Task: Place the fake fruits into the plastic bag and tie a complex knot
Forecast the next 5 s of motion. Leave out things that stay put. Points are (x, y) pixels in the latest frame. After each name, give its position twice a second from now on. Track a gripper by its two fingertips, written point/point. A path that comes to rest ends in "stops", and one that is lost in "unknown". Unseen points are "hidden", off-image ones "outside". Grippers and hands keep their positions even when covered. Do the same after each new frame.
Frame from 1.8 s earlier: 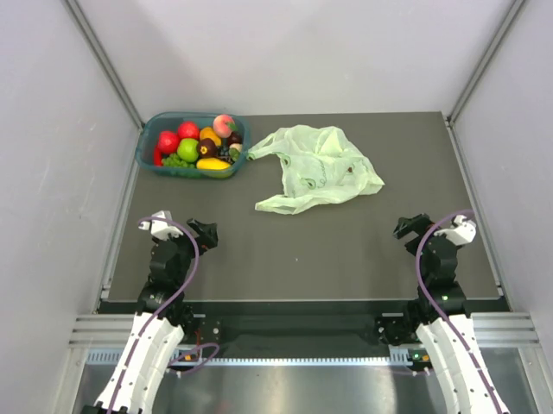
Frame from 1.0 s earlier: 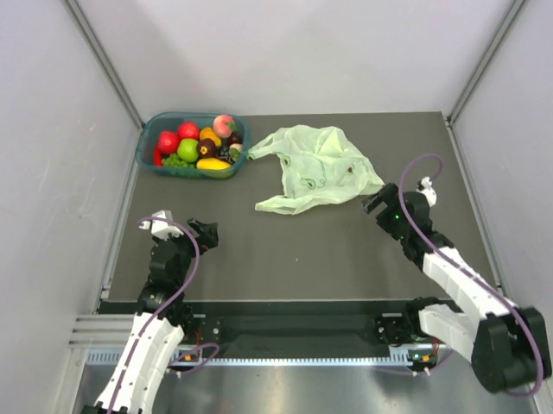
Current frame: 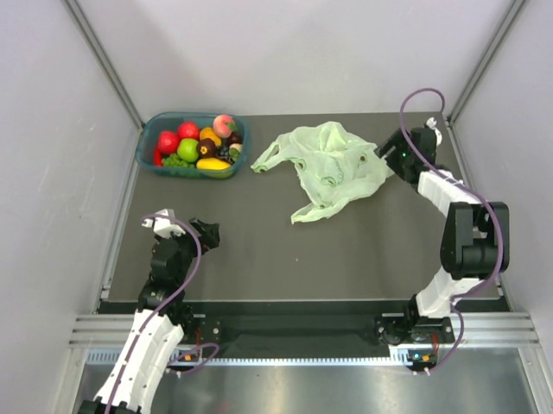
light green plastic bag: (333, 166) (333, 166) (333, 166) (333, 166) (331, 168) (327, 175) (327, 173) (327, 173) (318, 176) (307, 180) (297, 191)
robot's left gripper: (193, 233)/(216, 224) (196, 235)/(220, 226) (196, 233)/(219, 224) (196, 232)/(220, 224) (202, 234)/(224, 226) (214, 229)/(236, 223) (235, 222)/(257, 213) (213, 216)/(235, 203) (212, 220)/(235, 208) (228, 220)/(250, 210) (244, 223)/(262, 215)
robot's right gripper: (376, 151)/(392, 165) (337, 144)/(361, 142) (295, 176)/(316, 163) (301, 181)/(315, 172) (310, 189)/(310, 189) (302, 173)/(302, 173) (291, 178)/(311, 168) (287, 196)/(308, 178) (305, 177)/(305, 177) (297, 169)/(297, 169) (295, 161)/(295, 161)

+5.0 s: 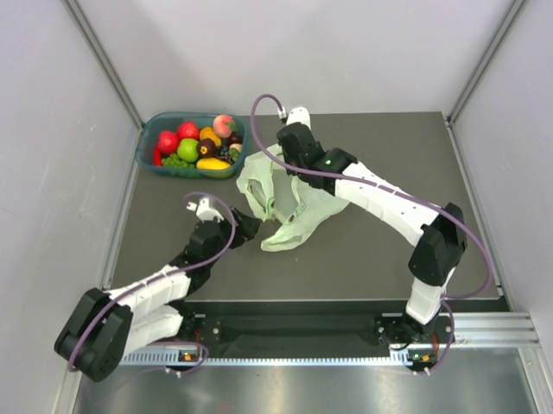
light green plastic bag: (296, 192) (292, 194) (293, 193) (312, 187) (335, 186) (337, 191) (339, 191) (341, 191) (336, 187) (336, 180) (338, 175)
robot's left gripper: (243, 228)/(260, 220) (244, 230)/(263, 223) (258, 211)/(274, 204) (272, 205)/(272, 205) (272, 202)/(288, 199) (275, 193)/(294, 196) (296, 188)/(314, 193) (316, 191)/(316, 191) (281, 150)/(281, 150) (266, 137)/(282, 142) (258, 145)/(280, 150)
robot's right gripper: (294, 158)/(294, 158) (293, 152)/(293, 152) (293, 154)/(293, 154) (340, 146)/(340, 146) (355, 143)/(355, 143) (345, 151)/(345, 151) (342, 151)/(342, 151) (343, 151)/(343, 151) (344, 156)/(344, 156) (337, 149)/(337, 149) (343, 131)/(343, 131)

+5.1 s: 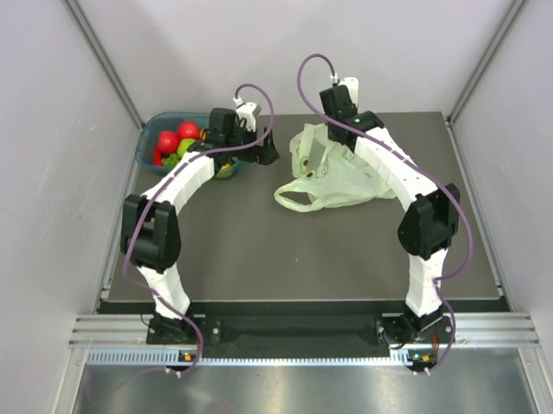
dark red apple: hidden (206, 148) hidden (230, 150) (280, 171) hidden hidden hidden hidden hidden hidden
robot's left gripper: (255, 151)/(278, 156) (196, 144)/(222, 137) (197, 153)/(214, 148) (212, 154)/(228, 150) (277, 179)/(291, 178) (310, 180)/(323, 180) (325, 188)/(338, 188) (318, 188)/(338, 189) (286, 186)/(310, 187) (222, 174)/(246, 169) (203, 137)/(228, 128)
robot's right gripper: (343, 131)/(343, 131) (341, 131)/(341, 131) (339, 136)/(339, 136) (335, 139)/(335, 139) (333, 138)/(333, 138) (331, 140)/(331, 140) (331, 147)/(331, 147) (334, 147)/(334, 147) (340, 144)/(340, 144) stops

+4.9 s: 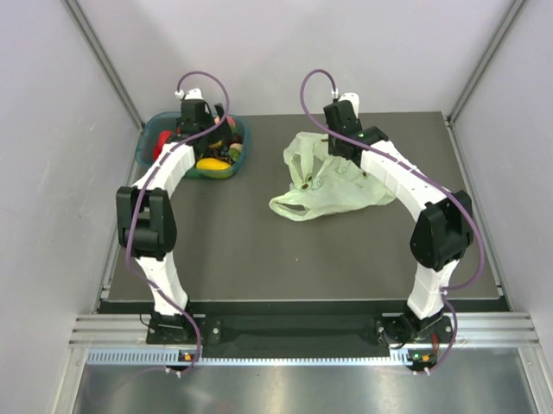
pink peach: (224, 126) (224, 126) (225, 129) (257, 147) (297, 168) (315, 173) hidden (355, 179) stops
robot's left gripper: (204, 140)/(229, 131) (214, 138)/(235, 130) (217, 142)/(232, 137) (245, 155)/(260, 153) (296, 178)/(309, 180) (311, 184)/(325, 185) (315, 174)/(335, 174) (305, 178)/(325, 179) (251, 176)/(274, 174) (191, 144)/(214, 134) (181, 151)/(205, 143)

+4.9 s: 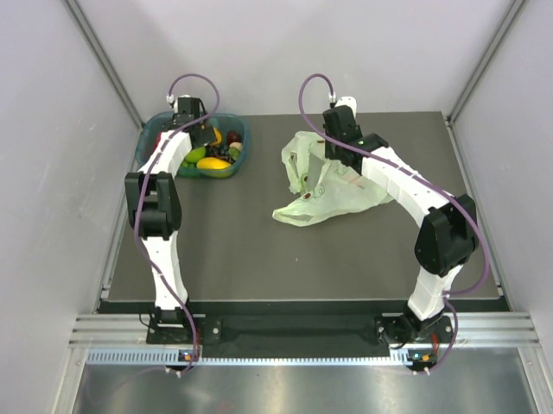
green apple: (193, 151) (194, 150) (207, 147) (254, 166) hidden hidden (320, 176) stops
robot's left gripper: (182, 150)/(207, 142) (184, 152)/(201, 146) (195, 150)/(212, 141) (247, 171)/(264, 168) (299, 186)/(315, 187) (317, 169)/(335, 169) (313, 169)/(335, 169) (293, 172)/(314, 173) (218, 151)/(242, 145) (221, 155)/(240, 151) (227, 162)/(238, 160)

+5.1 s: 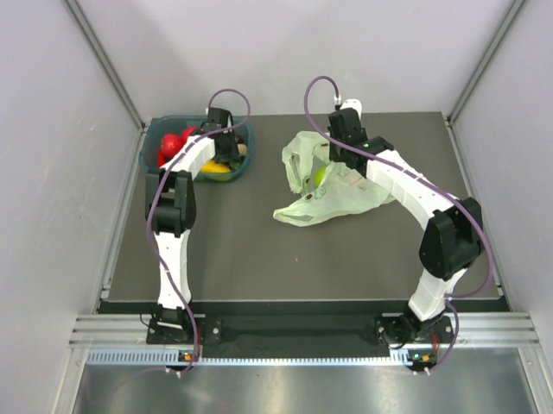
pink peach: (355, 179) (355, 179) (355, 179) (358, 178) (360, 174) (360, 174) (361, 175) (364, 176) stops
dark purple grape bunch: (228, 158) (236, 148) (250, 143) (306, 180) (314, 188) (313, 183) (319, 169) hidden hidden hidden hidden
robot's left gripper: (228, 162)/(237, 160) (228, 140)/(233, 138) (245, 134)/(249, 133) (305, 170)/(308, 170) (310, 184)/(314, 184) (306, 173)/(309, 173) (324, 164)/(328, 164) (337, 175)/(348, 175) (330, 170)/(345, 171) (305, 178)/(321, 180) (286, 179)/(304, 184)

